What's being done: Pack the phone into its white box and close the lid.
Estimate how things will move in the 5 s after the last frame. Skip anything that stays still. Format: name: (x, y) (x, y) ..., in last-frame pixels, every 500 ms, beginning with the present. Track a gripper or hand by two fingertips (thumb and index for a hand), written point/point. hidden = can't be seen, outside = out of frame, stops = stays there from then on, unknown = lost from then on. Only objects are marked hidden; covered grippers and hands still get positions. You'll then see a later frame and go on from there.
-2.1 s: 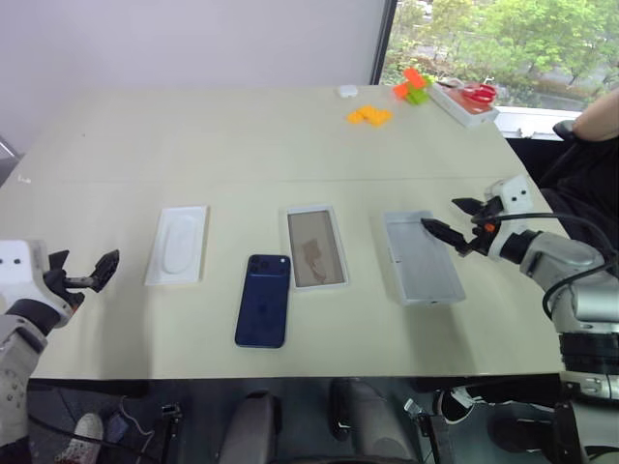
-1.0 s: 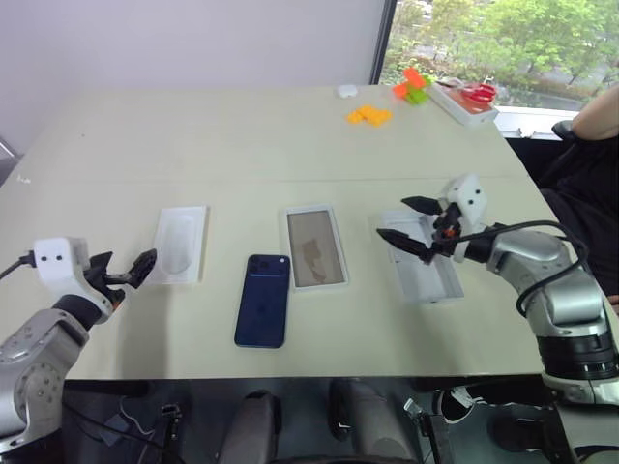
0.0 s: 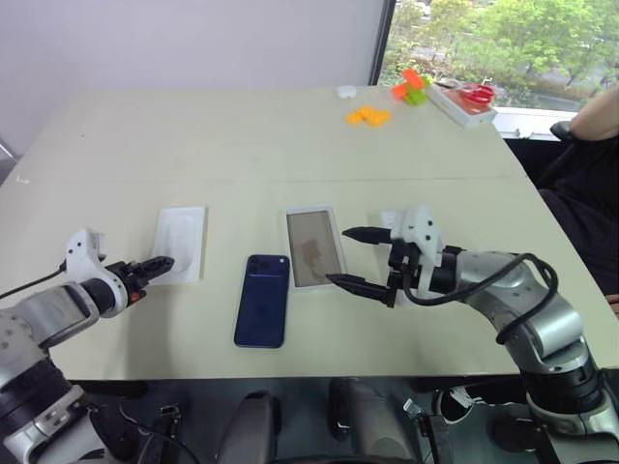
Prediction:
white molded insert tray: (178, 245) (185, 239) (237, 199) (305, 223) (314, 244) (320, 241) (317, 239) (320, 239) (322, 241) (318, 244) (315, 244)
thin black phone: hidden hidden hidden hidden hidden (506, 66) (541, 42) (518, 56) hidden hidden hidden
left gripper: (174, 260)/(161, 267) (166, 261)/(163, 264) (218, 230)/(215, 235) (286, 246)/(284, 250) (296, 262)/(296, 267) (304, 260)/(307, 268) (300, 256)/(304, 265) (303, 255)/(307, 265) (311, 251)/(304, 262) (265, 246)/(238, 245) (237, 282)/(209, 258)
right gripper: (325, 276)/(341, 233) (321, 279)/(337, 235) (319, 276)/(335, 230) (328, 270)/(343, 226) (328, 268)/(344, 225) (328, 267)/(344, 225) (328, 267)/(344, 224) (343, 265)/(360, 226) (347, 266)/(365, 227) (341, 251)/(352, 225) (327, 239)/(330, 229)
human hand on the left: outside outside (477, 93)/(468, 94) (482, 111)/(472, 113) (482, 110)/(472, 112) (509, 70)/(509, 59) (542, 50)/(545, 36) (523, 61)/(521, 48) (493, 91)/(484, 89) (479, 107)/(469, 109) (475, 101)/(465, 101)

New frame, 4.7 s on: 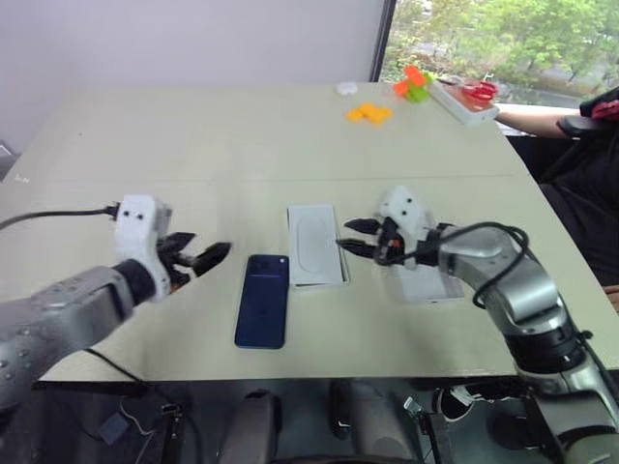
dark blue phone: (263, 301) (263, 301) (261, 301) (260, 301) (260, 301) (260, 300) (259, 300) (257, 299) (254, 297) (250, 293) (245, 285)
left gripper: (231, 244)/(195, 234) (241, 308)/(219, 274) (245, 308)/(223, 274) (249, 307)/(227, 273) (240, 298)/(215, 271) (225, 298)/(193, 286) (238, 302)/(213, 299) (252, 307)/(234, 312) (262, 305)/(242, 314) (255, 304)/(244, 310) (238, 300)/(235, 305)
right gripper: (336, 242)/(343, 224) (321, 238)/(321, 233) (315, 249)/(316, 245) (312, 247)/(313, 244) (310, 252)/(311, 249) (305, 287)/(306, 284) (294, 293)/(294, 290) (283, 300)/(283, 296) (278, 301)/(278, 297) (275, 300)/(275, 296) (278, 296)/(278, 292)
human hand on the left: (474, 108)/(464, 110) (475, 96)/(465, 96) outside outside outside outside outside outside outside outside outside

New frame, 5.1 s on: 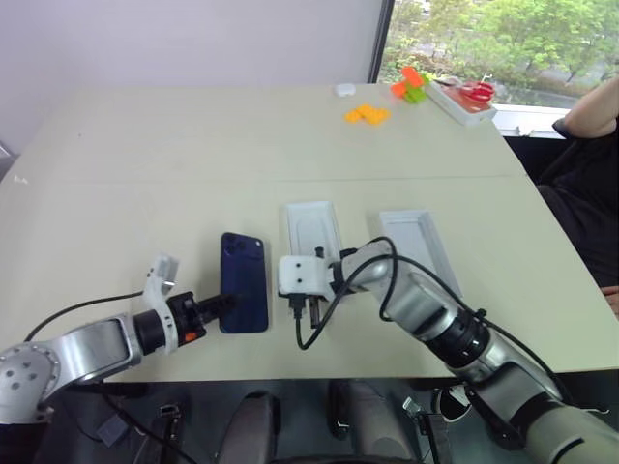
white molded insert tray: (315, 245) (324, 242) (324, 242) (324, 242) (324, 242) (324, 242) (324, 242) (321, 243) (325, 243) (324, 244) (329, 253)
dark blue phone: (244, 283) (276, 210) (320, 230) (316, 237) (318, 239) (322, 237) (322, 240) (318, 242) (322, 243) (323, 244) (328, 253)
white box base with brown interior: (315, 246) (324, 243) (324, 243) (324, 243) (324, 243) (324, 243) (324, 243) (321, 244) (325, 244) (325, 246) (329, 255)
left gripper: (235, 300)/(233, 304) (278, 225)/(274, 231) (319, 240)/(315, 246) (314, 246)/(310, 251) (315, 247)/(313, 252) (320, 246)/(316, 252) (319, 239)/(305, 247) (286, 223)/(280, 228) (244, 240)/(233, 238) (280, 253)/(275, 253) (300, 270)/(296, 269)
right gripper: (279, 295)/(279, 291) (327, 278)/(328, 276) (349, 257)/(351, 254) (356, 260)/(358, 257) (361, 262)/(363, 259) (362, 263)/(364, 260) (363, 263)/(365, 260) (362, 262)/(364, 259) (360, 246)/(362, 243) (353, 254)/(355, 251) (358, 267)/(359, 264)
human hand on the right: (602, 289)/(606, 297) (610, 297)/(615, 304) (609, 297)/(614, 304) (609, 297)/(614, 304) (610, 297)/(614, 304) (610, 297)/(614, 304) (610, 297)/(614, 304) (606, 294)/(611, 302) (612, 298)/(616, 306) stops

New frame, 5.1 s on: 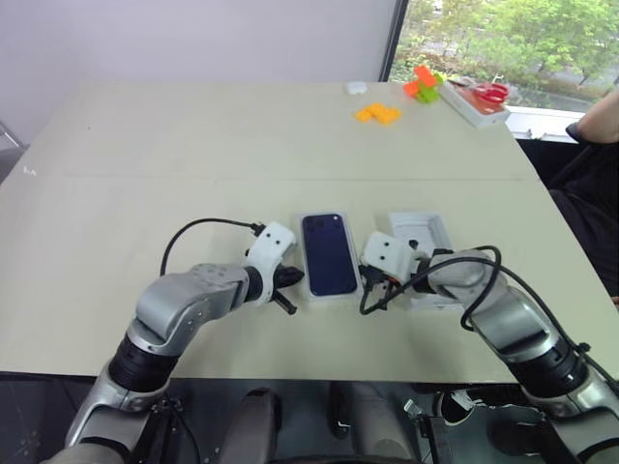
white molded insert tray: (330, 255) (339, 275) (338, 278) (335, 278) (331, 278) (327, 278) (322, 278) (322, 278) (322, 278) (323, 279) (327, 279)
dark blue phone: (329, 254) (338, 275) (337, 278) (334, 278) (330, 278) (326, 278) (321, 278) (321, 278) (321, 278) (322, 279) (326, 279)
white box base with brown interior: (330, 257) (339, 276) (339, 280) (335, 280) (332, 280) (328, 280) (323, 280) (323, 280) (323, 280) (324, 280) (328, 281)
white box lid with phone picture: (430, 260) (427, 259) (425, 258) (385, 247) (337, 235) (289, 223) (274, 262) (282, 263) (295, 266) (307, 271) (309, 268)
left gripper: (304, 274)/(301, 273) (310, 293)/(308, 291) (304, 291)/(301, 289) (271, 268)/(269, 266) (245, 255)/(242, 253) (218, 241)/(215, 239) (215, 241)/(212, 239) (245, 248)/(242, 246) (283, 257)/(280, 255) (312, 270)/(309, 269) (285, 269)/(282, 267)
right gripper: (359, 270)/(360, 267) (368, 293)/(368, 289) (368, 302)/(376, 271) (347, 271)/(356, 253) (313, 250)/(323, 244) (280, 230)/(289, 235) (257, 248)/(266, 251) (285, 239)/(295, 245) (323, 233)/(332, 241) (353, 234)/(372, 227) (351, 247)/(359, 242)
human hand on the right: (612, 299)/(616, 306) (609, 296)/(613, 304) (606, 294)/(611, 302) (600, 290)/(605, 298) (595, 287)/(601, 296) (591, 284)/(597, 293) (583, 278)/(588, 286) (586, 279)/(592, 288) (589, 278)/(595, 287) stops

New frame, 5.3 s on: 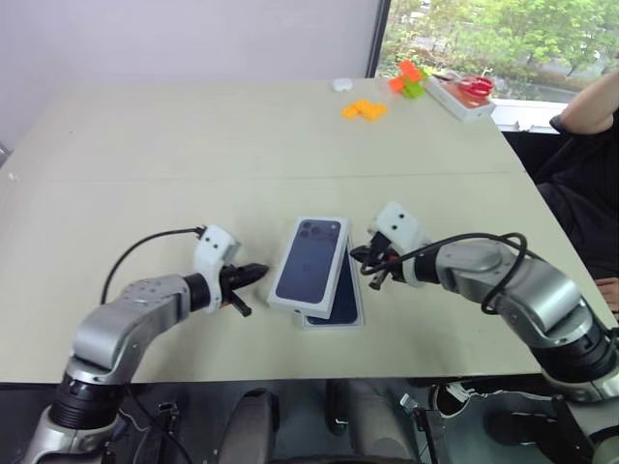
white box lid with phone picture: (309, 267) (320, 271) (326, 275) (328, 278) (329, 279) (331, 281) stops
left gripper: (269, 269)/(266, 267) (288, 283)/(285, 281) (293, 288)/(290, 286) (297, 291)/(294, 289) (298, 294)/(296, 292) (299, 296)/(297, 294) (301, 300)/(298, 298) (302, 297)/(299, 295) (295, 278)/(292, 276) (312, 258)/(309, 256) (319, 253)/(316, 251)
right gripper: (350, 254)/(352, 251) (349, 262)/(351, 259) (353, 271)/(355, 268) (356, 275)/(358, 272) (357, 275)/(359, 272) (359, 278)/(361, 275) (360, 279)/(362, 276) (361, 279)/(363, 276) (365, 282)/(367, 279) (353, 313)/(355, 310) (349, 325)/(351, 322)

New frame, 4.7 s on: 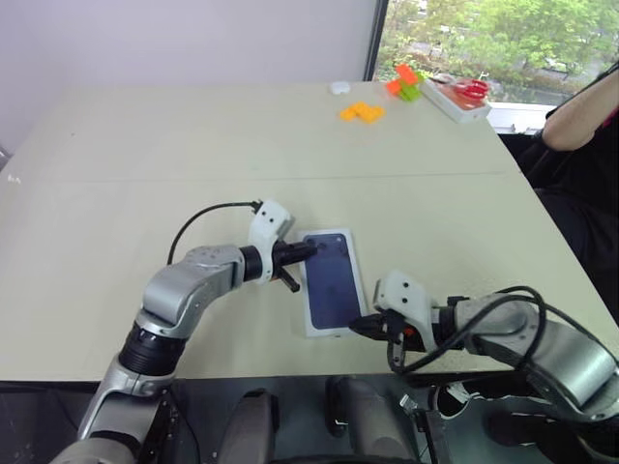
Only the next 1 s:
left gripper: (318, 249)/(315, 247) (319, 255)/(316, 253) (199, 240)/(195, 238)
right gripper: (348, 326)/(350, 323) (349, 325)/(351, 322) (396, 229)/(399, 226)

